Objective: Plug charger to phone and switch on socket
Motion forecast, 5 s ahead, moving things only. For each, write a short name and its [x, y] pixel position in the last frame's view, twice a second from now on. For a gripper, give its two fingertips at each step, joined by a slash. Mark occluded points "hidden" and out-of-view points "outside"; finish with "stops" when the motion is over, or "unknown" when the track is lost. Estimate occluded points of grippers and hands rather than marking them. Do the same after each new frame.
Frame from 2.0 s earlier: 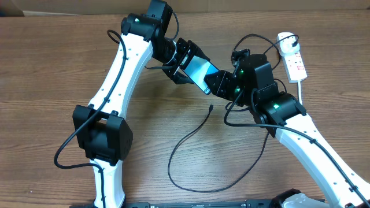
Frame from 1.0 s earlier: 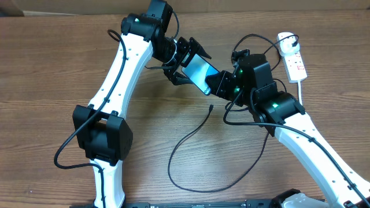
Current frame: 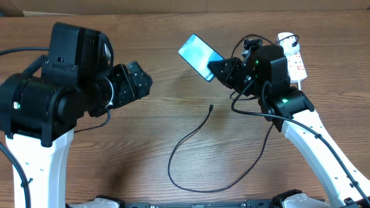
blue-screen smartphone: [201, 57] [188, 55] [186, 52] [185, 52] [184, 54] [184, 54] [184, 51] [184, 50] [173, 58] [154, 79] [164, 88]
robot's left gripper: [120, 97]/[149, 83] [137, 84]/[165, 66] [158, 68]/[174, 38] [177, 59]/[187, 33] [181, 58]/[188, 39] [181, 58]/[187, 41] [182, 55]/[186, 46] [183, 50]/[183, 50] [174, 51]/[174, 51] [144, 72]/[144, 72] [179, 90]/[179, 90]
robot's right gripper: [210, 66]/[210, 66] [200, 64]/[200, 64] [199, 61]/[199, 61] [197, 61]/[197, 61] [196, 61]/[196, 61] [196, 62]/[196, 62] [197, 61]/[197, 61] [196, 58]/[196, 66] [194, 53]/[196, 81] [221, 92]/[239, 113] [231, 98]/[253, 117]

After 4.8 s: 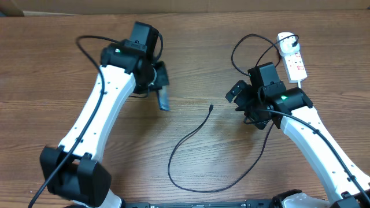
blue-screen smartphone: [162, 89] [168, 86] [167, 83] [162, 81] [156, 79] [159, 79] [161, 82] [147, 79] [143, 78] stops
robot's left gripper: [161, 85]/[161, 85] [176, 88]/[176, 88] [166, 79]/[166, 79] [165, 86]/[165, 86] [153, 79]/[153, 79] [155, 72]/[155, 72] [162, 83]/[162, 83] [143, 79]/[144, 79] stops
robot's right gripper: [230, 97]/[251, 116] [230, 99]/[254, 115] [230, 93]/[253, 109] [221, 103]/[244, 115] [212, 104]/[235, 116] [212, 100]/[234, 112] [211, 99]/[234, 111] [210, 95]/[233, 107] [212, 101]/[232, 111] [213, 106]/[226, 113] [213, 110]/[222, 116]

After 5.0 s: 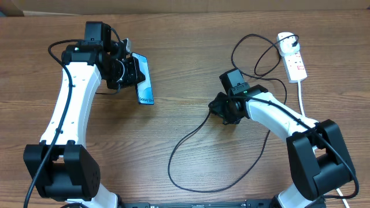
blue-screen smartphone: [143, 79] [143, 79] [143, 79] [143, 79] [143, 79] [143, 79] [143, 78] [148, 76] [162, 67] [162, 58] [160, 57]
robot's left gripper: [143, 79]/[143, 79] [143, 79]/[143, 79] [143, 79]/[143, 79] [143, 79]/[143, 79] [143, 79]/[143, 79] [143, 79]/[143, 79] [143, 79]/[143, 79] [148, 75]/[149, 75] [162, 66]/[162, 66] [162, 57]/[162, 57] [159, 55]/[159, 55]
robot's right gripper: [213, 110]/[222, 116] [212, 107]/[220, 112] [211, 108]/[219, 113] [209, 109]/[215, 113] [210, 110]/[213, 112] [210, 110]/[212, 112] [211, 111]/[211, 111] [207, 112]/[207, 112] [195, 110]/[195, 110] [182, 115]/[182, 115] [182, 116]/[182, 116]

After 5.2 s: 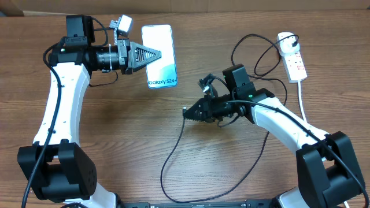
blue-screen smartphone: [159, 56] [159, 56] [159, 56] [159, 56] [159, 56] [159, 56] [159, 56] [160, 55] [161, 55] [164, 56] [167, 57]
robot's left gripper: [159, 55]/[159, 55] [159, 55]/[159, 55] [159, 55]/[159, 55] [159, 55]/[159, 55] [159, 55]/[159, 55] [159, 55]/[159, 55] [159, 55]/[159, 55] [159, 53]/[159, 53] [160, 53]/[160, 53] [167, 56]/[167, 56] [167, 56]/[167, 56]
robot's right gripper: [186, 117]/[186, 117] [207, 117]/[207, 117] [207, 116]/[215, 120] [209, 117]/[214, 120] [207, 118]/[211, 121] [209, 120]/[209, 120] [202, 117]/[202, 117] [182, 111]/[182, 111] [180, 114]/[180, 114] [171, 113]/[171, 113] [171, 107]/[171, 107]

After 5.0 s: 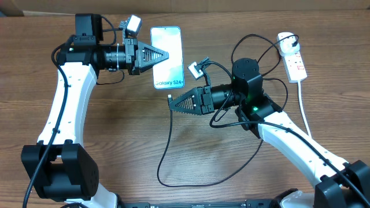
robot's right gripper: [171, 107]/[171, 107] [171, 105]/[171, 105] [171, 103]/[171, 103] [171, 102]/[171, 102] [171, 102]/[171, 102] [171, 102]/[171, 102] [171, 102]/[171, 102] [171, 101]/[171, 101] stops

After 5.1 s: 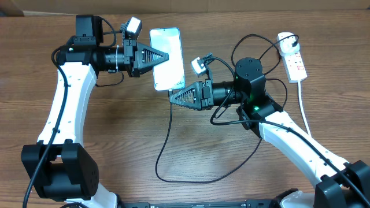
blue-screen smartphone: [167, 59] [167, 61] [167, 61] [168, 61] [165, 61] [158, 62] [165, 69] [179, 81] [183, 87] [183, 89] [182, 90]
black charger cable: [226, 112] [226, 112] [226, 112] [226, 112] [226, 112] [225, 112] [226, 114] [229, 117] stops
robot's left gripper: [168, 58]/[168, 58] [168, 60]/[168, 60] [168, 60]/[168, 60] [168, 60]/[168, 60] [172, 63]/[172, 63] [152, 61]/[152, 61] [164, 68]/[164, 68] [187, 84]/[187, 84] [183, 87]/[183, 87] [181, 89]/[183, 89] [175, 93]/[183, 90]
robot's right gripper: [172, 99]/[172, 99] [172, 99]/[172, 99] [172, 96]/[172, 96] [172, 96]/[172, 96] [173, 85]/[176, 90] [172, 89]/[181, 97] [182, 99]/[199, 108] [183, 101]/[200, 107] [183, 101]/[201, 107] [183, 102]/[201, 108] [185, 102]/[204, 109]

